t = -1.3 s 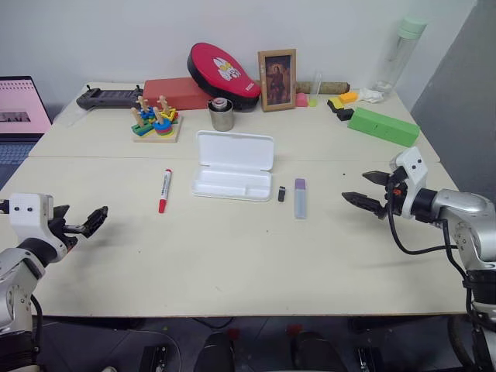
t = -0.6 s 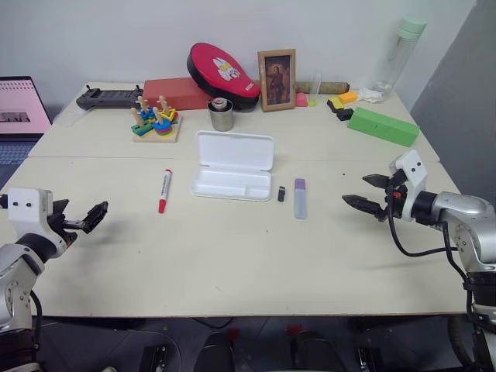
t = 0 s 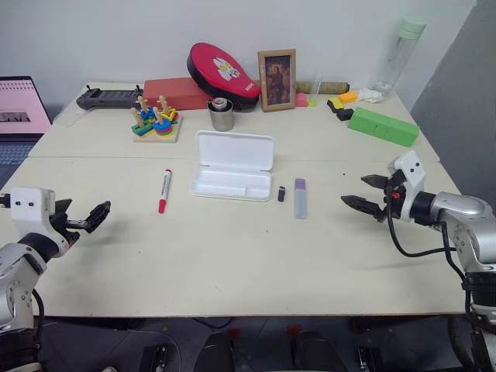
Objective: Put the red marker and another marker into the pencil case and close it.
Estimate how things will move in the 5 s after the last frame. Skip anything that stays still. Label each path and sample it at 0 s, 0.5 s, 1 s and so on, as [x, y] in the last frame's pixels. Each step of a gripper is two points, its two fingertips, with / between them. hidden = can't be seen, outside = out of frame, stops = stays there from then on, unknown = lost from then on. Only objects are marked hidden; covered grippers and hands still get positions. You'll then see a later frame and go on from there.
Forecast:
white pencil case: [234, 166] [234, 166] [234, 166] [234, 166] [230, 166] [228, 174] [226, 196] [226, 202] [226, 199] [226, 195] [226, 195]
left gripper: [72, 199]/[109, 202] [126, 196]/[152, 203] [181, 193]/[195, 204] [225, 190]/[229, 202] [225, 193]/[228, 199] [223, 200]/[225, 203] [224, 225]/[225, 228] [220, 233]/[221, 236] [218, 228]/[219, 234] [216, 221]/[217, 230] [206, 207]/[215, 228]
right gripper: [360, 178]/[340, 197] [348, 178]/[329, 200] [336, 177]/[317, 203] [325, 176]/[307, 205] [326, 175]/[307, 204] [327, 175]/[308, 204] [327, 178]/[309, 206] [325, 188]/[309, 219] [322, 190]/[307, 222] [320, 191]/[306, 222] [317, 191]/[304, 224]

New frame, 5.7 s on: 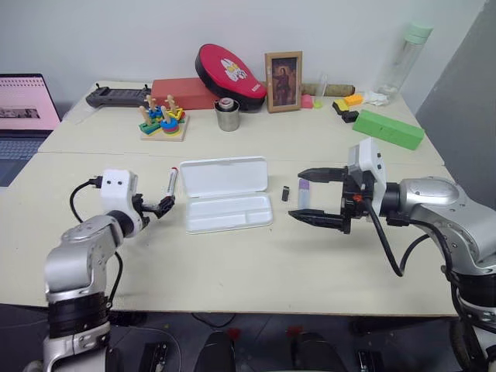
red-capped white marker: [168, 190] [168, 190] [167, 189] [189, 182] [215, 173] [223, 193] [228, 201] [228, 207] stops
purple highlighter: [303, 198] [303, 198] [303, 198] [303, 198] [303, 198] [303, 198] [303, 198] [303, 198] [303, 198] [307, 195] [314, 189]
left gripper: [146, 195]/[174, 198] [157, 190]/[183, 191] [163, 191]/[171, 192] [183, 184]/[189, 188] [207, 174]/[213, 182] [216, 190]/[220, 199] [223, 195]/[225, 204] [226, 188]/[229, 209] [229, 168]/[241, 197] [230, 167]/[243, 197] [226, 171]/[239, 201]
right gripper: [298, 175]/[288, 212] [295, 172]/[285, 211] [298, 171]/[288, 210] [304, 164]/[292, 202] [312, 154]/[298, 192] [319, 155]/[303, 192] [326, 158]/[308, 194] [327, 162]/[307, 195] [326, 184]/[298, 196] [322, 197]/[299, 201] [326, 194]/[310, 198]

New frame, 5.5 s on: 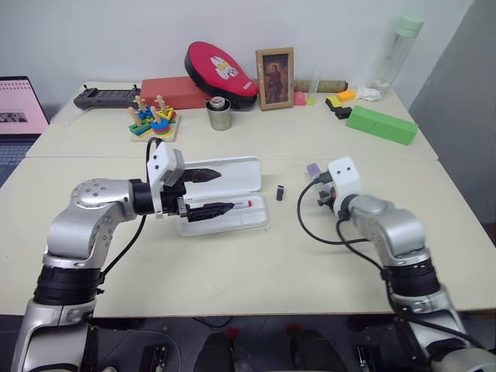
purple highlighter: [322, 184] [242, 204] [209, 219] [204, 226] [201, 218] [205, 222] stops
left gripper: [222, 174]/[235, 205] [156, 212]/[176, 239] [127, 226]/[151, 250] [129, 226]/[155, 250] [131, 228]/[157, 251] [134, 227]/[160, 250] [136, 224]/[161, 248] [168, 202]/[190, 229] [187, 187]/[205, 214] stops
right gripper: [329, 191]/[321, 195] [257, 200]/[253, 213] [225, 212]/[222, 224] [220, 219]/[219, 229] [215, 210]/[214, 222] [218, 215]/[216, 226] [215, 205]/[212, 228] [241, 167]/[233, 199] [293, 186]/[268, 191] [286, 191]/[270, 198] [281, 191]/[274, 194]

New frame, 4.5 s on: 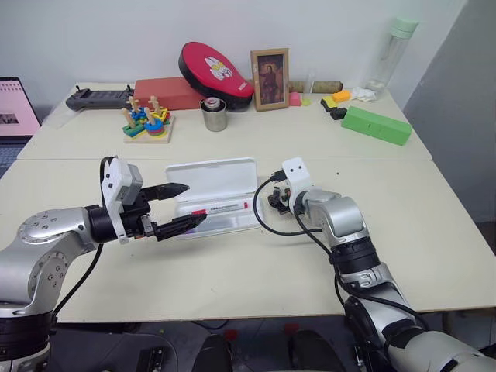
small black USB stick: [277, 193] [276, 191] [264, 201] [251, 210] [244, 212] [247, 216] stops
left gripper: [190, 188]/[207, 215] [189, 188]/[207, 215] [181, 197]/[200, 224] [174, 206]/[193, 232] [168, 210]/[189, 235] [169, 208]/[190, 232] [156, 194]/[181, 212] [130, 176]/[158, 189] stops
right gripper: [286, 191]/[270, 198] [281, 191]/[274, 194] [267, 199]/[262, 203] [253, 208]/[250, 213] [245, 209]/[243, 215] [249, 199]/[242, 216] [239, 173]/[233, 204] [231, 125]/[219, 144] [234, 138]/[230, 144] [233, 153]/[231, 156] [236, 143]/[234, 146]

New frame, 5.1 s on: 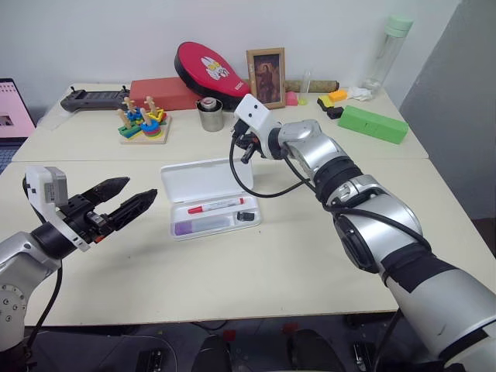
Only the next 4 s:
white pencil case: [211, 198] [207, 203] [203, 208] [201, 214] [204, 222] stops
red-capped white marker: [215, 205] [213, 210] [208, 212] [206, 215] [206, 215] hidden hidden hidden hidden
purple highlighter: [202, 225] [198, 228] [194, 231] [191, 233] [192, 233] hidden hidden hidden hidden
small black USB stick: [246, 216] [242, 219] [238, 222] [236, 224] [237, 224] hidden hidden hidden hidden
left gripper: [130, 178]/[157, 191] [133, 178]/[159, 190] [135, 178]/[162, 190] [136, 185]/[163, 198] [132, 216]/[157, 232] [128, 219]/[153, 235] [112, 203]/[140, 217] [82, 191]/[116, 198] [72, 197]/[107, 201]
right gripper: [236, 139]/[235, 143] [236, 147]/[234, 150] [232, 159]/[230, 162] [226, 175]/[224, 178] [230, 200]/[229, 203] [227, 206]/[226, 209] [232, 192]/[230, 196] [271, 161]/[263, 173] [320, 151]/[301, 169]

